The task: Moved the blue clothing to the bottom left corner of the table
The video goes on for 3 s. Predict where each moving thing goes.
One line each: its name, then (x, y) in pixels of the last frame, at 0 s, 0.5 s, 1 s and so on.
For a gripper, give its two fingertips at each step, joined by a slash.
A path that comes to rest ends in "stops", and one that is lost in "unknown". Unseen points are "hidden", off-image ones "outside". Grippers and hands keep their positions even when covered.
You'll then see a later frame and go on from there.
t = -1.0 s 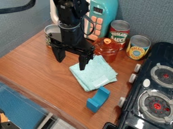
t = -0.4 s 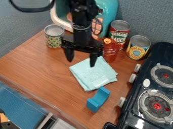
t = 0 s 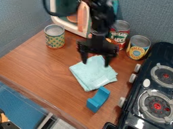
light blue folded cloth: (94, 73) (94, 73) (93, 73) (85, 74) (66, 73) (40, 69) (35, 67)
black robot gripper: (85, 64)/(106, 67) (86, 67)/(106, 70) (80, 72)/(99, 74) (69, 74)/(88, 75) (48, 72)/(68, 72) (19, 68)/(40, 67) (7, 70)/(28, 67)

